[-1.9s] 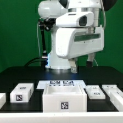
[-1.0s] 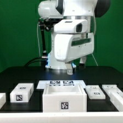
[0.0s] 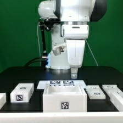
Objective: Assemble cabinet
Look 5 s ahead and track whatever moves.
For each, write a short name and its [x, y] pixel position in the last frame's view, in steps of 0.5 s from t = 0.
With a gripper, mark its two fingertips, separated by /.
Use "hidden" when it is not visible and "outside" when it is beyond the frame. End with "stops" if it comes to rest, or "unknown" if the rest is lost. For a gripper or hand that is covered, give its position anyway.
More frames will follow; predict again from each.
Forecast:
white cabinet body: [65, 99] [65, 99] [65, 99] [64, 98] [63, 98] [70, 100] [93, 101] [100, 101] stops
gripper: [74, 78]/[73, 72] [70, 89]/[69, 82] [71, 92]/[70, 85] [70, 88]/[70, 88] [70, 88]/[70, 88] [74, 91]/[74, 90] [94, 92]/[94, 91] [102, 93]/[102, 92] [103, 95]/[100, 91] [103, 97]/[99, 89] [103, 97]/[98, 89]

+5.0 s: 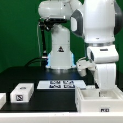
white cabinet door panel: hidden [113, 92] [113, 92] [113, 92] [113, 92] [113, 92] [113, 92] [113, 91] [101, 78] [97, 80] [99, 81]
gripper: [103, 97]/[98, 89] [106, 78]/[102, 73] [110, 80]/[105, 75] [115, 83]/[110, 77] [115, 92]/[111, 85] [114, 91]/[111, 87] [113, 89]/[112, 89] [112, 89]/[112, 88] [100, 75]/[99, 74] [95, 76]/[95, 75] [97, 77]/[97, 77]

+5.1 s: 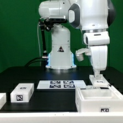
white cabinet door panel: [99, 81] [100, 81] [100, 83] [100, 84] [103, 86] [105, 90] [106, 91] [109, 94] stops
gripper: [97, 77]/[97, 77] [97, 77]/[97, 77] [98, 79]/[97, 78] [97, 81]/[97, 80] [100, 82]/[100, 81] [102, 85]/[101, 85] [103, 88]/[102, 87] [106, 91]/[105, 90] [107, 92]/[104, 89] [105, 82]/[100, 77] [101, 81]/[96, 77]

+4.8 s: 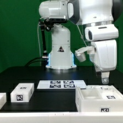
white cabinet door panel: [96, 92] [96, 92] [96, 92] [96, 92] [96, 92] [95, 90] [94, 89] [88, 85] [85, 82] [82, 82] [81, 82]
gripper: [105, 83]/[100, 78] [99, 81]/[95, 77] [97, 82]/[93, 78] [97, 90]/[94, 84] [96, 92]/[95, 87] [96, 90]/[95, 89] [96, 90]/[95, 89] [85, 80]/[85, 80] [84, 81]/[84, 80] [81, 80]/[81, 79] [78, 81]/[78, 81]

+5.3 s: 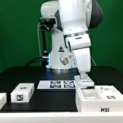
white cabinet door panel: [84, 81] [84, 82] [84, 82] [84, 82] [86, 84] [87, 87] [88, 88] [89, 90] [91, 92] [92, 94] [91, 95]
gripper: [83, 79]/[83, 79] [82, 79]/[82, 79] [82, 80]/[82, 80] [82, 81]/[82, 80] [83, 81]/[82, 81] [85, 85]/[85, 84] [86, 86]/[86, 86] [88, 89]/[87, 88] [88, 91]/[88, 90] [89, 92]/[89, 92] [90, 94]/[88, 91]

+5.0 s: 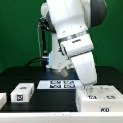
gripper: [90, 94]/[88, 91] [87, 88]/[84, 83] [87, 89]/[84, 84] [100, 80]/[99, 76] [94, 80]/[98, 76] [86, 74]/[100, 71] [85, 75]/[104, 71] [91, 76]/[111, 72] [80, 83]/[100, 81] [81, 88]/[100, 86] [86, 90]/[105, 88]

